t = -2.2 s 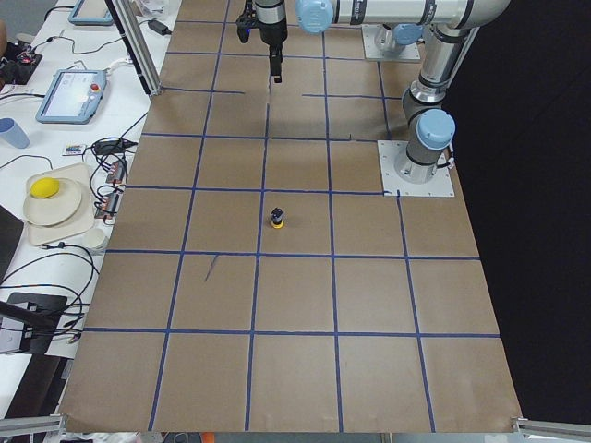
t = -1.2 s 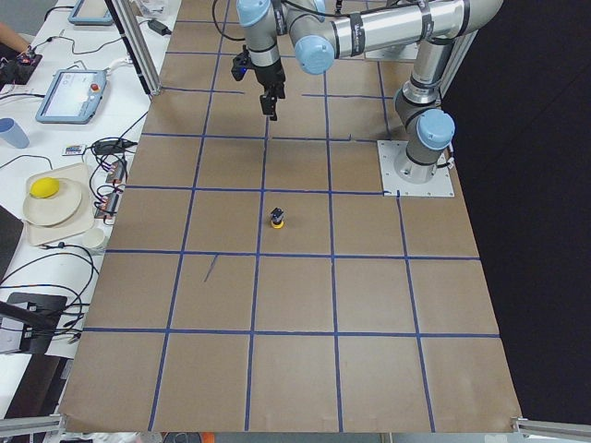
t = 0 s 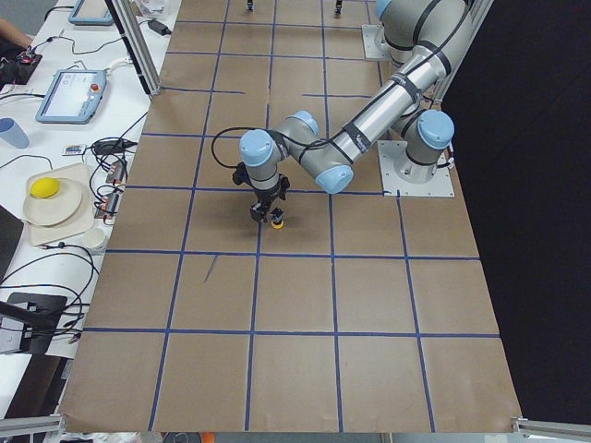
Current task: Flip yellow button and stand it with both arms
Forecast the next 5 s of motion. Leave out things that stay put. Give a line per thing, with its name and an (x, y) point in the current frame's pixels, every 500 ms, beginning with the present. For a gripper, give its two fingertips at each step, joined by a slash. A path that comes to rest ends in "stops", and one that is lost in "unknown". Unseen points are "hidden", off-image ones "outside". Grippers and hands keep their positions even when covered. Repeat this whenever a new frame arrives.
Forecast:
yellow and black push button: (277, 218) (277, 218) (277, 218) (277, 216) (275, 200) (278, 167) (284, 123) hidden hidden hidden hidden
robot's left gripper: (266, 221)/(283, 200) (273, 225)/(288, 204) (274, 226)/(287, 206) (275, 224)/(282, 212) (270, 213)/(276, 203) (279, 172)/(284, 162) (286, 113)/(291, 102) (291, 66)/(293, 54) (294, 21)/(295, 9) (291, 3)/outside outside

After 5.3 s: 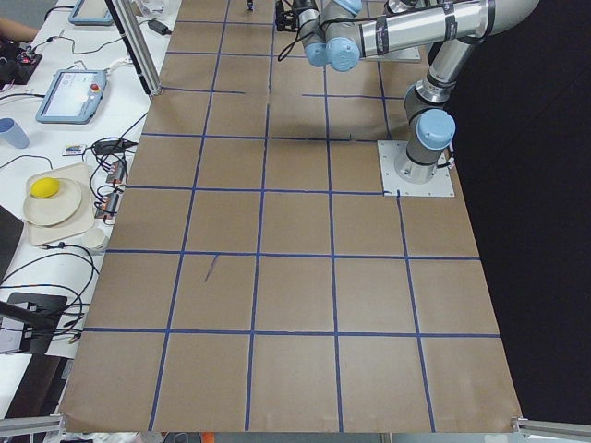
robot's left gripper: outside outside outside outside outside outside (311, 24)/outside (316, 51)/(312, 22) (302, 87)/(303, 62) (285, 88)/(288, 69) (277, 87)/(277, 69)

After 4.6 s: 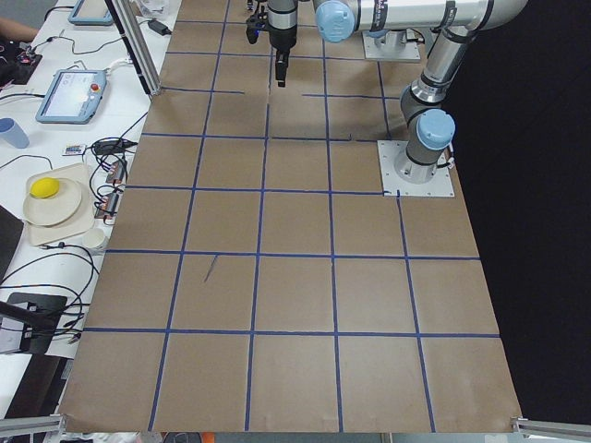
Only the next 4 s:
robot's left gripper: (282, 88)/(285, 69) (276, 85)/(276, 68) (275, 80)/(273, 63) (272, 78)/(268, 60) stops
robot's right gripper: outside outside outside (288, 3)/outside (288, 5)/outside outside outside outside outside

